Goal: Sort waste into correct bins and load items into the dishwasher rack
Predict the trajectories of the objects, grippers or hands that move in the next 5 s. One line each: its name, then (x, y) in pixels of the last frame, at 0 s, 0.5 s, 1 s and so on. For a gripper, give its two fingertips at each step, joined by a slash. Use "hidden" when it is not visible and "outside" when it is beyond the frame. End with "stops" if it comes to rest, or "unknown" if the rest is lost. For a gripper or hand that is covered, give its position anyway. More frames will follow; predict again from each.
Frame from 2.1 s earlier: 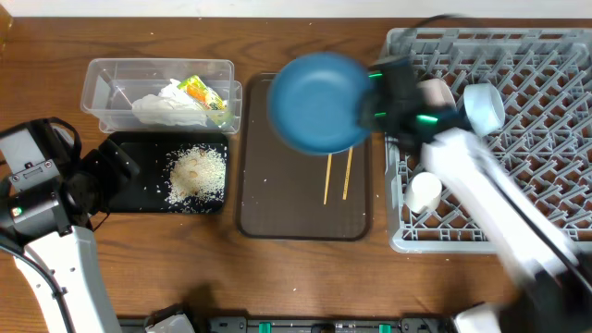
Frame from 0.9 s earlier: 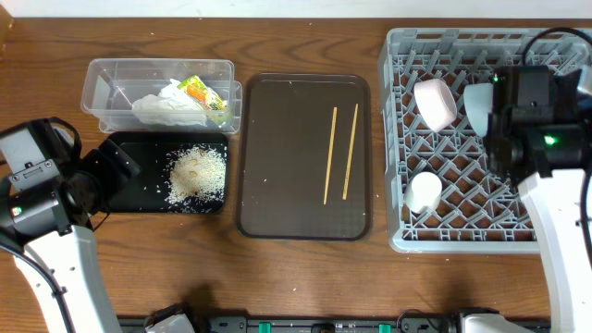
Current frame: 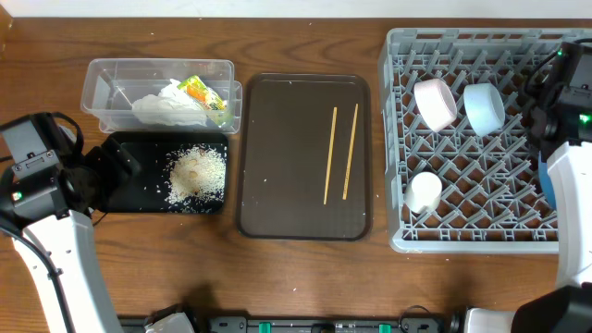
blue plate: (568, 168) (567, 168) (569, 161) (557, 164) (540, 155) (515, 162) (503, 167) stops
robot's right gripper: outside outside outside outside (541, 113)/(560, 85) (519, 92)/(547, 63) (466, 69)/(512, 38) (346, 102)/(383, 93) (320, 137)/(339, 138) (325, 148)/(339, 150) (328, 158)/(336, 159)

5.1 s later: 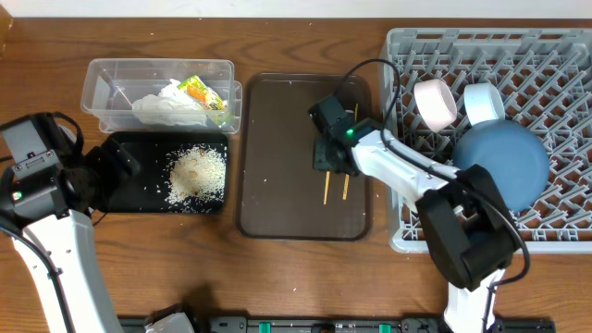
wooden chopstick: (330, 155) (331, 155) (342, 138) (380, 101) (415, 82) hidden hidden (402, 108) stops
wooden chopstick: (351, 152) (351, 152) (351, 152) (351, 152) (351, 152) (351, 152) (351, 152) (351, 152) (350, 151) (351, 138) (356, 107)
robot's right gripper: (326, 160)/(335, 161) (335, 168)/(335, 168) (330, 145)/(330, 145) (401, 97)/(401, 97) (406, 82)/(417, 80) (392, 87)/(409, 83) (343, 107)/(357, 106) (345, 147)/(358, 148) (343, 163)/(353, 164) (346, 166)/(346, 166) (364, 116)/(364, 116)

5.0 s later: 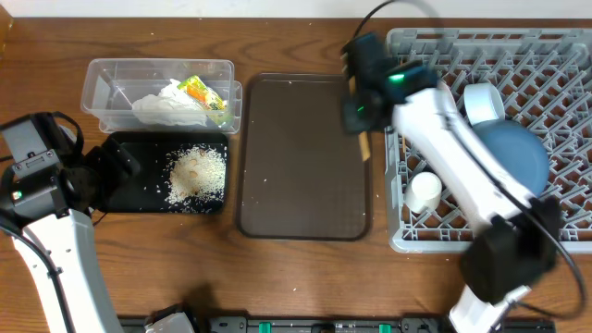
wooden chopstick: (356, 107) (404, 99) (402, 110) stops
robot's right gripper: (364, 116)/(364, 116) (404, 109)/(404, 109) (390, 110)/(407, 107) (389, 116)/(404, 113) (393, 100)/(451, 87) (493, 163)/(574, 160) (467, 134)/(534, 132) (427, 185)/(477, 178) (423, 193)/(472, 187) stops

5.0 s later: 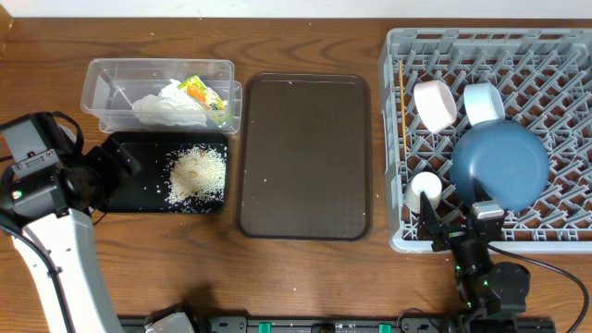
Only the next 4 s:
robot's left gripper: (91, 197)/(127, 163) (87, 175)/(129, 145) (137, 182)/(183, 172) (154, 195)/(197, 187) stops

